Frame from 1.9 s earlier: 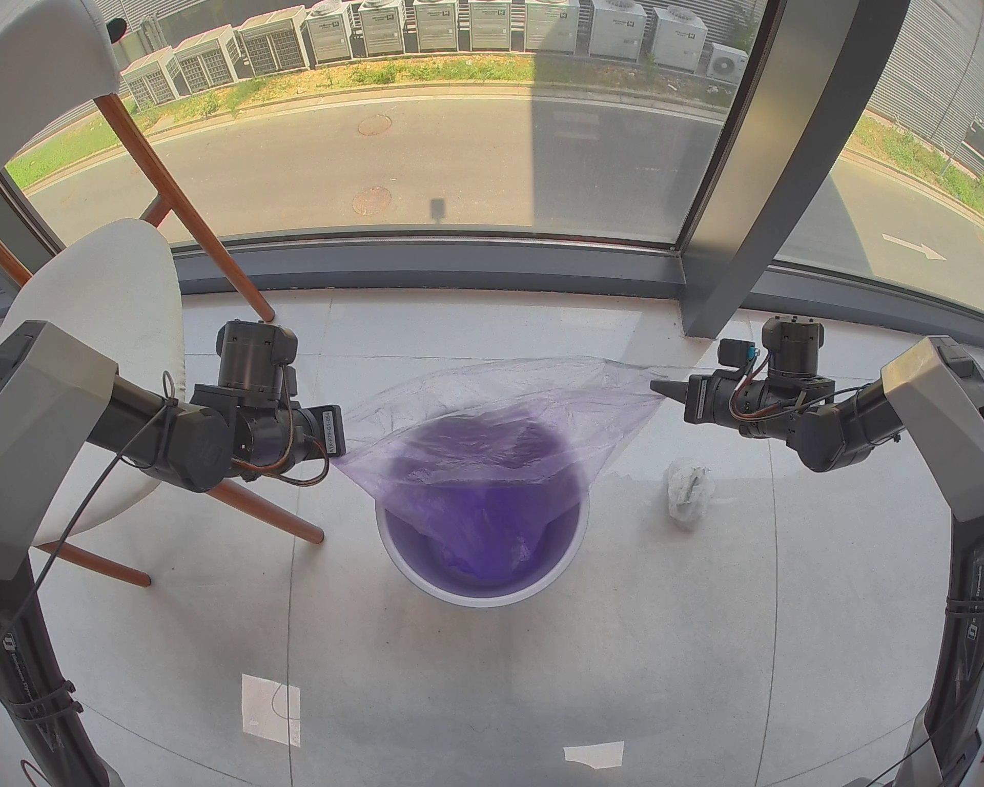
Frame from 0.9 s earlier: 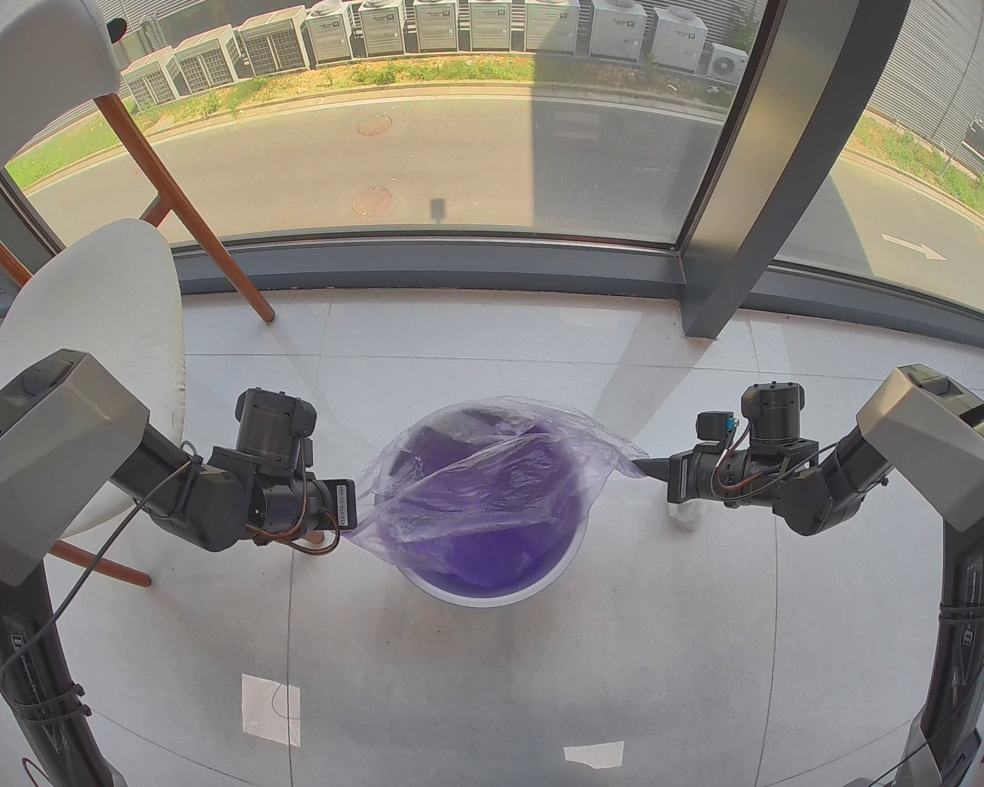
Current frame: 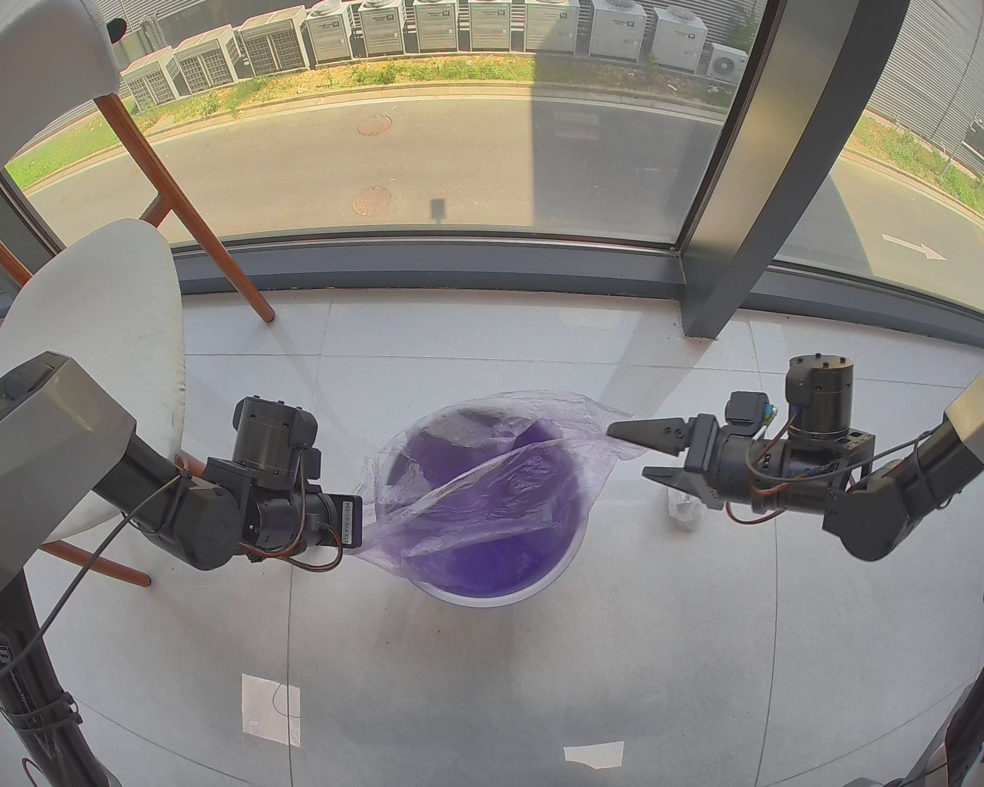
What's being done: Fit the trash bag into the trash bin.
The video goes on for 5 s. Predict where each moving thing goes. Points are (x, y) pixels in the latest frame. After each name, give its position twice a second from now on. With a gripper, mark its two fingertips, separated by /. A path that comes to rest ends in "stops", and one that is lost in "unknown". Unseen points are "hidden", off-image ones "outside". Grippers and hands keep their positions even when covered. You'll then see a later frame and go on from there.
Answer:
robot's left gripper: (346, 518)/(350, 518) (348, 524)/(352, 524) (347, 522)/(351, 523) (347, 523)/(351, 523) (339, 518)/(352, 520) (289, 513)/(366, 526) (287, 577)/(369, 601) (348, 581)/(434, 563) (401, 594)/(405, 593) (400, 611)/(404, 611) (398, 617)/(403, 618)
robot's right gripper: (615, 429)/(649, 469) (480, 463)/(541, 504) (452, 455)/(518, 502) (473, 499)/(479, 503) (493, 535)/(496, 536) (490, 558)/(494, 559) (482, 622)/(486, 623) (478, 648)/(483, 649) (482, 644)/(487, 645) (447, 595)/(534, 618) (550, 471)/(629, 499)

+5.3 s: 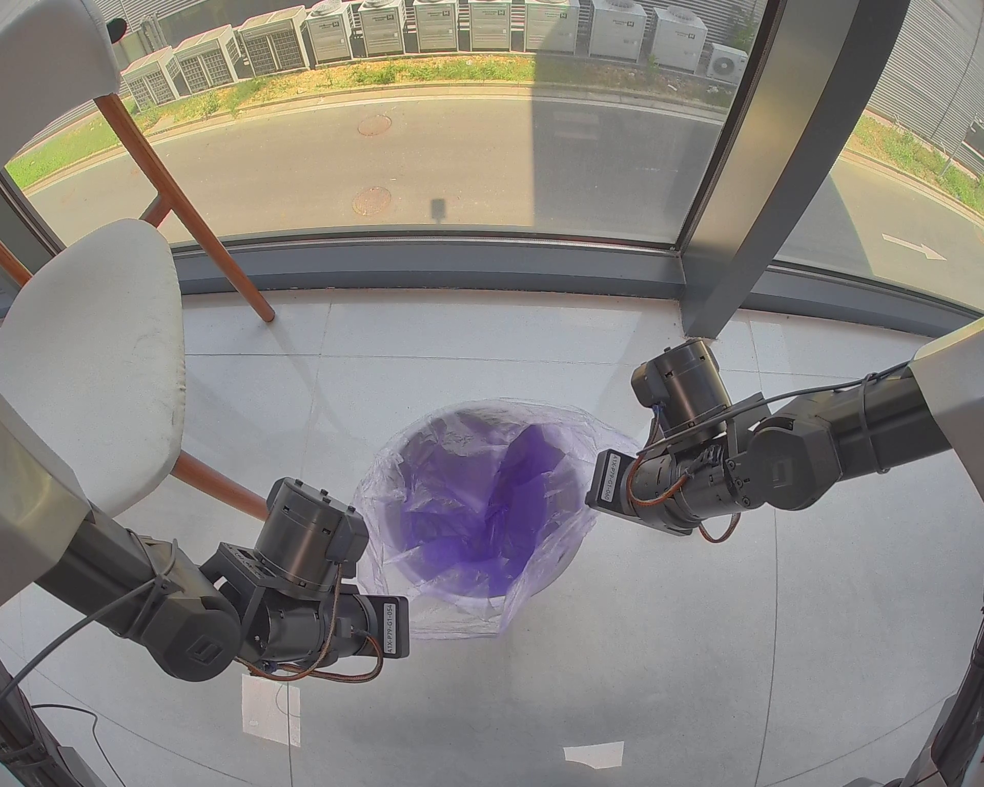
robot's left gripper: (395, 623)/(399, 623) (381, 649)/(385, 650) (384, 666)/(389, 667) (391, 664)/(395, 665) (394, 663)/(398, 664) (395, 659)/(398, 660) (394, 658)/(398, 659) (393, 658)/(397, 659) (388, 654)/(392, 655) (383, 635)/(387, 637) (372, 621)/(375, 622)
robot's right gripper: (588, 497)/(612, 505) (619, 548)/(623, 549) (617, 568)/(620, 569) (623, 569)/(626, 570) (608, 540)/(672, 568) (559, 527)/(616, 562) (557, 531)/(609, 564) (590, 540)/(592, 542) (603, 564)/(605, 565) (609, 589)/(612, 590) (603, 569)/(605, 569)

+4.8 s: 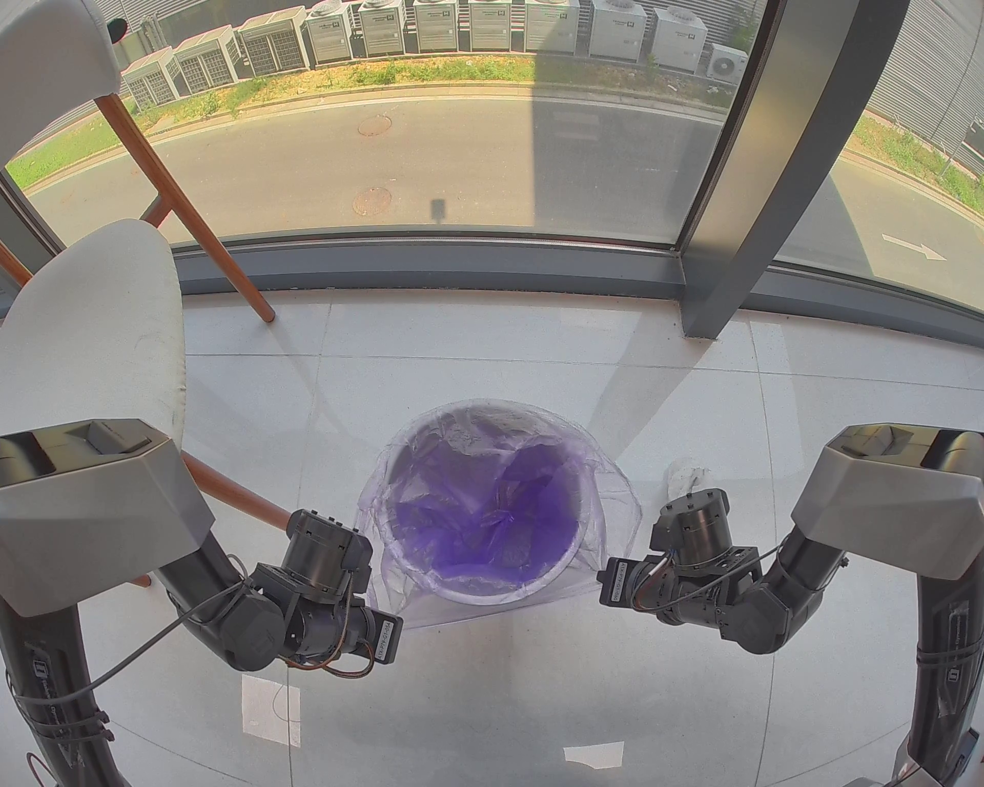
robot's left gripper: (377, 627)/(380, 628) (369, 608)/(372, 609) (356, 591)/(359, 592) (327, 580)/(392, 602) (306, 602)/(375, 630) (276, 575)/(349, 604) (275, 454)/(342, 461) (342, 396)/(401, 391) (352, 421)/(408, 413) (338, 392)/(397, 383) (316, 392)/(378, 386)
robot's right gripper: (606, 574)/(609, 574) (603, 571)/(606, 571) (602, 557)/(605, 558) (575, 553)/(635, 561) (610, 576)/(675, 583) (660, 515)/(718, 529) (699, 539)/(754, 547) (722, 516)/(775, 520) (727, 541)/(781, 539) (597, 536)/(664, 559) (527, 545)/(598, 571)

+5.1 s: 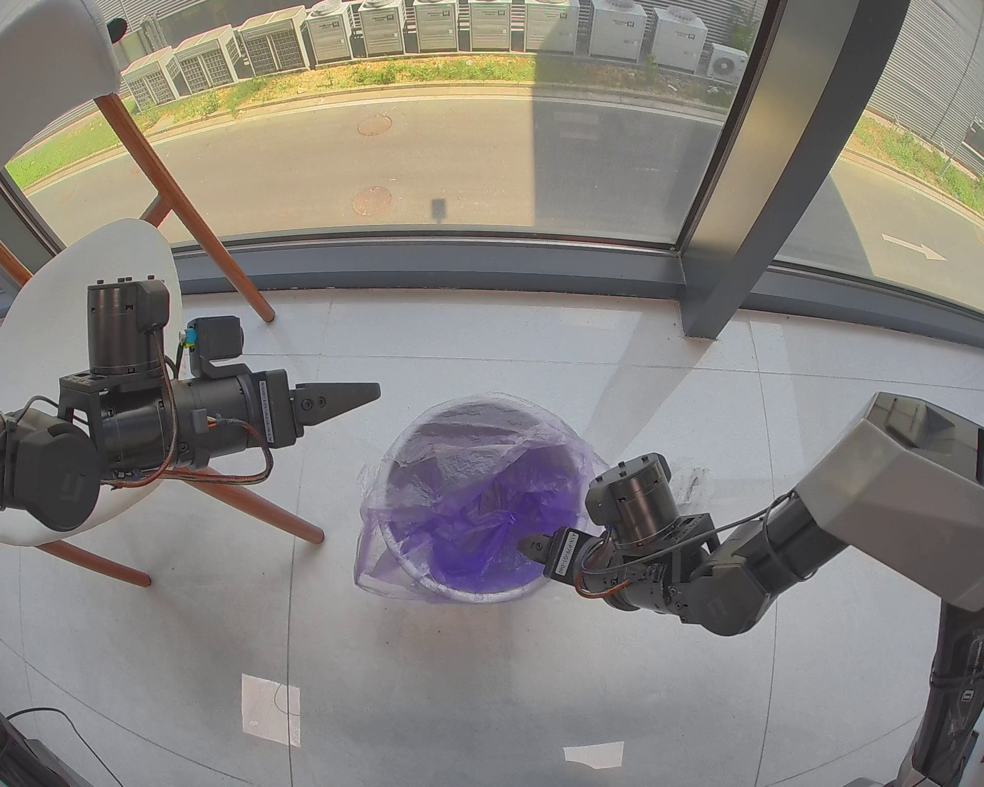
purple translucent trash bag: (486, 504) (460, 539) (512, 556) (523, 546) (534, 535) stops
round white-rimmed trash bin: (484, 503) (466, 544) (515, 556) (528, 547) (540, 537) stops
robot's left gripper: (314, 396)/(376, 390) (308, 409)/(370, 405) (308, 425)/(370, 425) (332, 540)/(390, 543) (370, 549)/(426, 551) (394, 499)/(446, 489) (411, 476)/(460, 463) (450, 466)/(453, 464) (441, 458)/(451, 453) (441, 428)/(484, 399) (469, 443)/(511, 414)
robot's right gripper: (522, 544)/(593, 570) (549, 549)/(558, 550) (585, 519)/(593, 516) (618, 500)/(625, 496) (603, 511)/(654, 482) (600, 460)/(660, 432) (639, 415)/(703, 390) (669, 393)/(732, 372) (676, 388)/(738, 368) (677, 396)/(740, 374) (679, 400)/(742, 378)

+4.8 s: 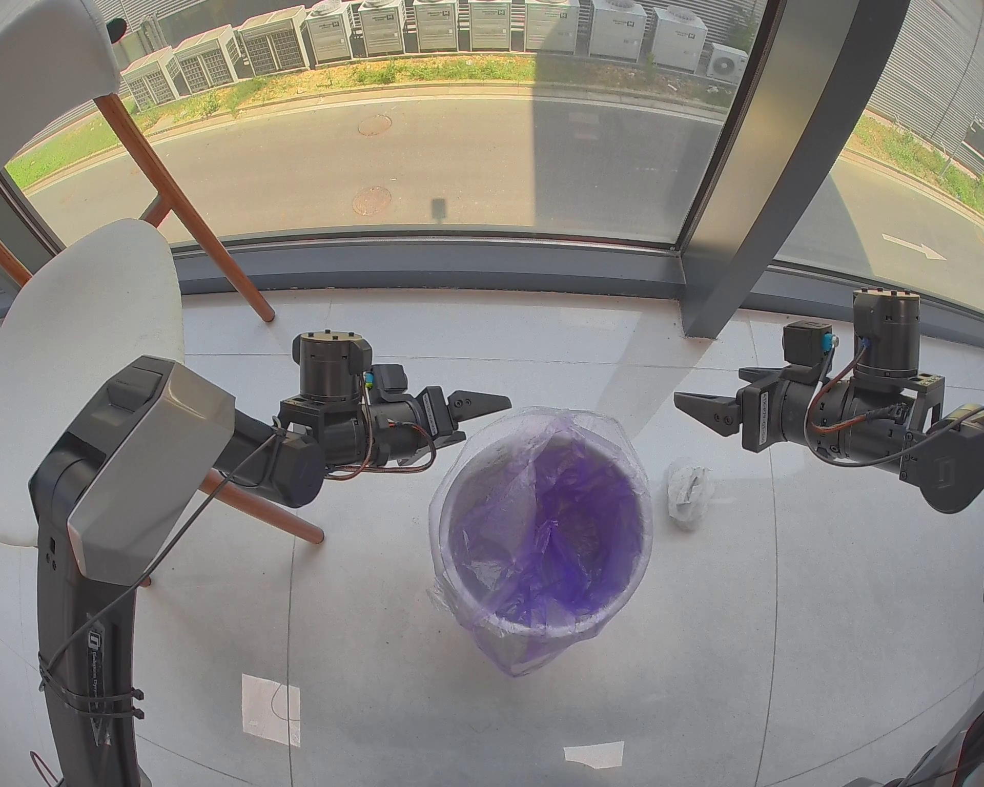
robot's left gripper: (461, 434)/(504, 403) (490, 438)/(496, 434) (458, 448)/(460, 446) (454, 467)/(456, 466) (443, 487)/(445, 486) (413, 505)/(455, 489) (378, 532)/(425, 511) (386, 566)/(430, 537) (396, 581)/(441, 554) (412, 571)/(419, 567) (417, 597)/(420, 597)
robot's right gripper: (679, 396)/(742, 374) (680, 407)/(743, 384) (681, 408)/(744, 384) (684, 413)/(747, 389) (688, 423)/(751, 399) (693, 435)/(755, 409) (699, 438)/(761, 412) stops

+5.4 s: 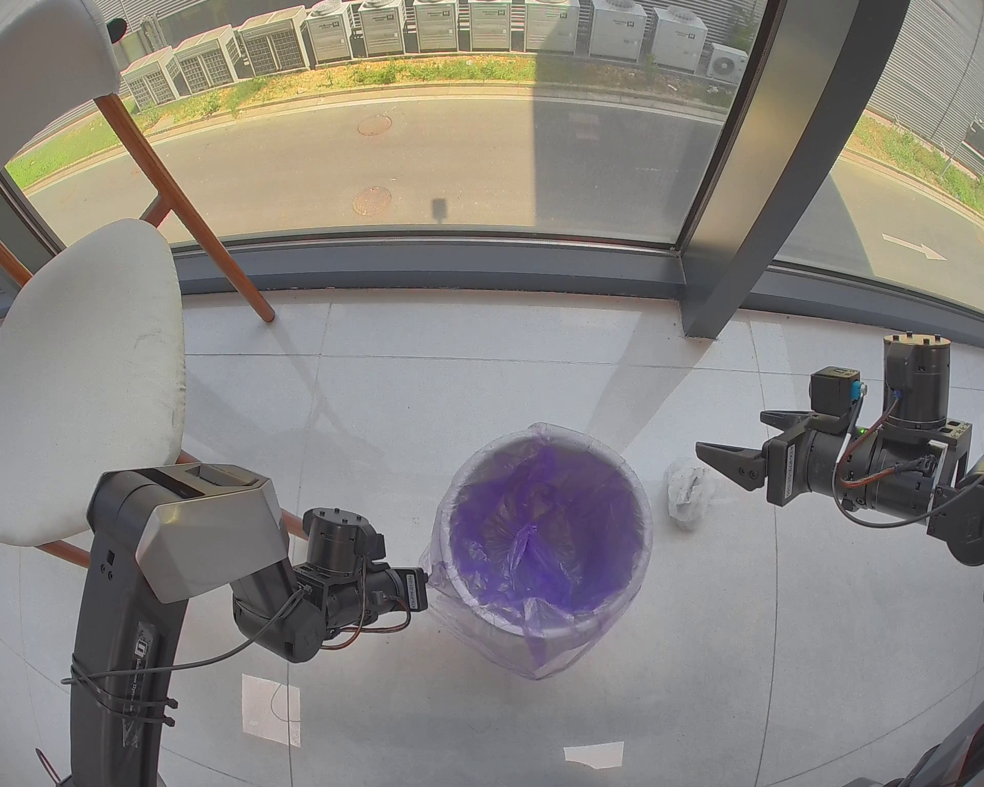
crumpled white paper wad: (689, 493) (689, 493) (689, 493) (689, 493) (689, 493) (689, 493) (686, 493) (700, 484) (722, 473) (718, 473) (638, 500)
robot's left gripper: (421, 581)/(424, 581) (418, 564)/(430, 564) (361, 577)/(424, 582) (323, 505)/(394, 516) (215, 410)/(288, 417) (61, 359)/(133, 353) (32, 366)/(106, 362) (9, 368)/(78, 361) (11, 372)/(80, 367) (4, 397)/(70, 397) outside/(55, 418)
robot's right gripper: (701, 446)/(764, 417) (710, 446)/(772, 418) (727, 441)/(789, 415) (777, 463)/(835, 448) (766, 496)/(822, 489) (702, 489)/(756, 495) (666, 476)/(718, 482) (688, 489)/(692, 490) (735, 441)/(740, 442) (723, 470)/(728, 471) (625, 487)/(631, 485)

